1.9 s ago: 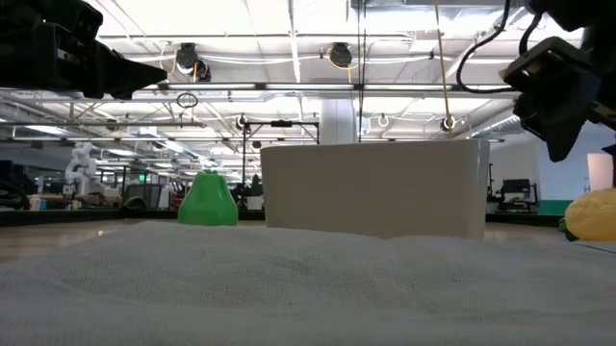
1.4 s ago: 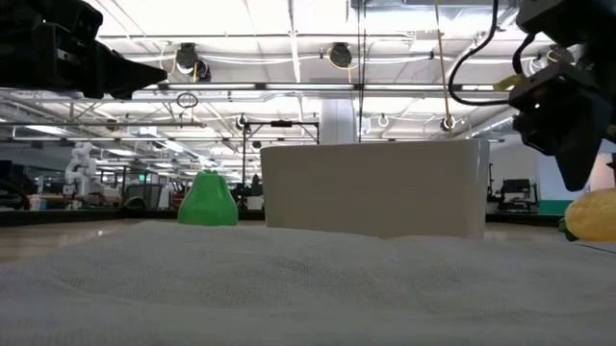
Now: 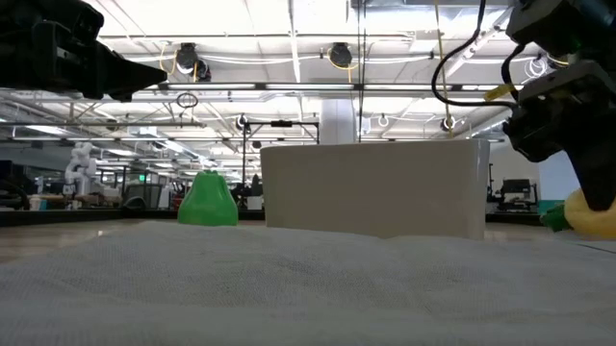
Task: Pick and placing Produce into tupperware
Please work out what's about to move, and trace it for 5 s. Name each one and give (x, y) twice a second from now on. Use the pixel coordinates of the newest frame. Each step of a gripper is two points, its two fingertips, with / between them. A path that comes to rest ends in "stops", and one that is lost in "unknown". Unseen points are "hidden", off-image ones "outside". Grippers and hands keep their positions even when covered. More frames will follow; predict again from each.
yellow toy pineapple: (588, 213) (544, 146) (492, 88) (477, 75) (469, 65) (425, 85) (398, 76) (390, 121) (388, 151) (388, 162) hidden
robot's left gripper: (166, 75)/(165, 75) (167, 69)/(165, 68) (167, 69)/(165, 67) (167, 61)/(166, 60) (167, 59)/(166, 58) (167, 60)/(166, 59) (167, 60)/(166, 59) (167, 61)/(166, 60) (167, 67)/(166, 66) stops
robot's right gripper: (587, 215)/(610, 230) (531, 142)/(544, 166) (493, 82)/(487, 110) (476, 70)/(462, 89) (472, 65)/(456, 83) (427, 83)/(421, 99) (405, 76)/(398, 90) (398, 130)/(387, 137) (410, 160)/(388, 162) (409, 172)/(384, 172) (423, 205)/(396, 202)

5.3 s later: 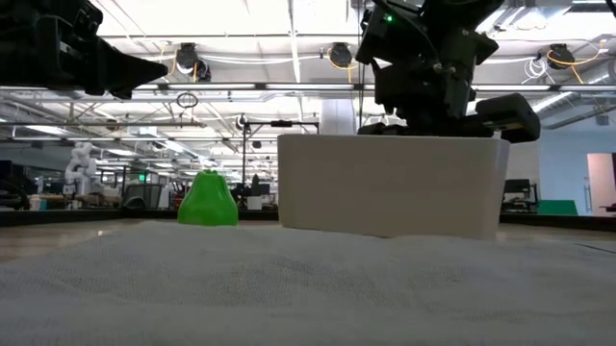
white rectangular container: (392, 186) (401, 189) (404, 190) (404, 190) (404, 190) (404, 190) (404, 190) (404, 190) (410, 190) stops
robot's right gripper: (426, 210)/(398, 206) (432, 204)/(399, 201) (435, 196)/(399, 195) (442, 197)/(403, 197) (435, 173)/(392, 176) (344, 152)/(338, 149) (336, 161)/(336, 160) (331, 170)/(331, 170) (330, 169)/(330, 169) (332, 132)/(332, 132) (352, 29)/(352, 29)

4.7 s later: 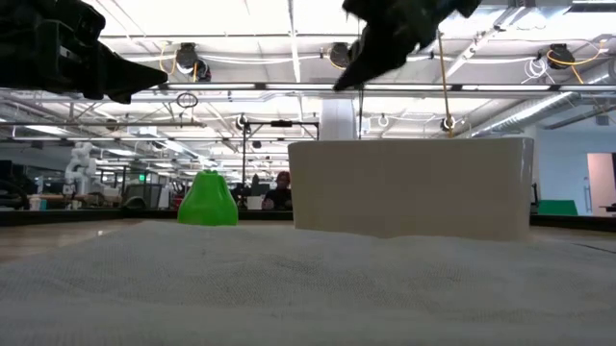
robot's left gripper: (167, 77)/(166, 76) (167, 77)/(166, 76) (167, 76)/(166, 75) (167, 75)/(166, 73) (167, 75)/(166, 73) (166, 82)/(165, 80) (166, 83)/(165, 82) (180, 72)/(178, 71) (206, 69)/(204, 68) (222, 90)/(220, 88) (227, 106)/(224, 104)
robot's right gripper: (337, 88)/(337, 88) (370, 10)/(370, 10) outside (460, 11)/(460, 11) (464, 43)/(464, 43) (464, 59)/(464, 59) stops

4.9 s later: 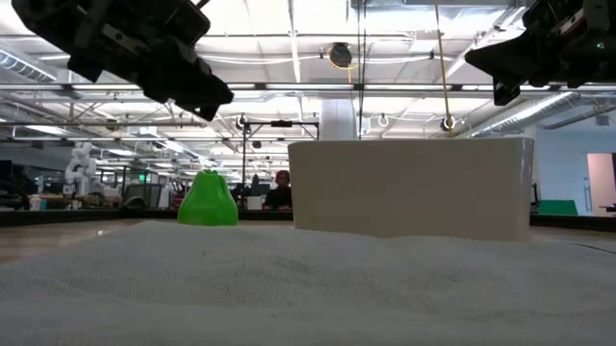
green toy pear: (208, 202) (208, 202) (208, 202) (208, 202) (208, 202) (208, 202) (208, 202) (208, 202) (208, 202) (213, 198) (232, 177)
robot's left gripper: (236, 97)/(233, 95) (204, 109)/(199, 106) (213, 124)/(209, 122) (216, 127)/(170, 99) (230, 169)/(183, 150) (239, 202)/(191, 188) (245, 213)/(198, 203) (246, 214)/(205, 206) (243, 214)/(199, 204) (239, 208)/(213, 202) (256, 167)/(235, 159)

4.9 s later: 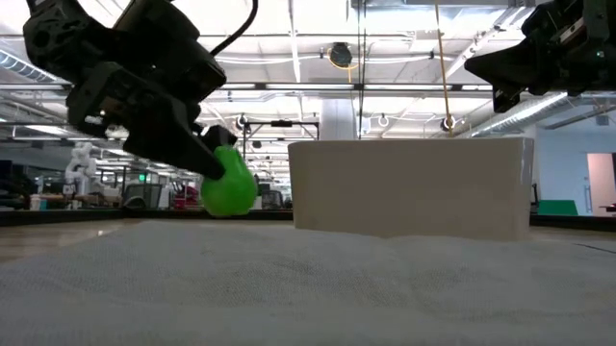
green toy pear: (228, 184) (245, 151) (262, 119) (286, 97) (337, 117) (388, 136) (391, 158) hidden hidden hidden hidden
robot's left gripper: (253, 182)/(231, 175) (252, 117)/(238, 107) (264, 94)/(255, 80) (298, 97)/(292, 81) (365, 94)/(357, 79) (406, 137)/(397, 128) (409, 164)/(396, 155) (401, 185)/(384, 177) (402, 194)/(386, 189) (406, 192)/(384, 182) (400, 162)/(381, 152)

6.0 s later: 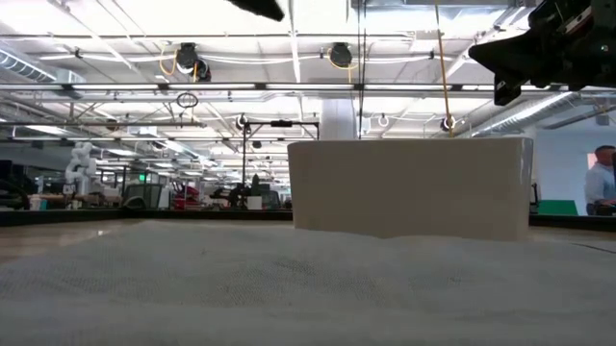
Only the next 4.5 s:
robot's left gripper: (287, 18)/(286, 18) outside (187, 25)/(187, 25) (171, 55)/(171, 55) (160, 52)/(160, 52) (144, 55)/(144, 55) (139, 62)/(139, 62) stops

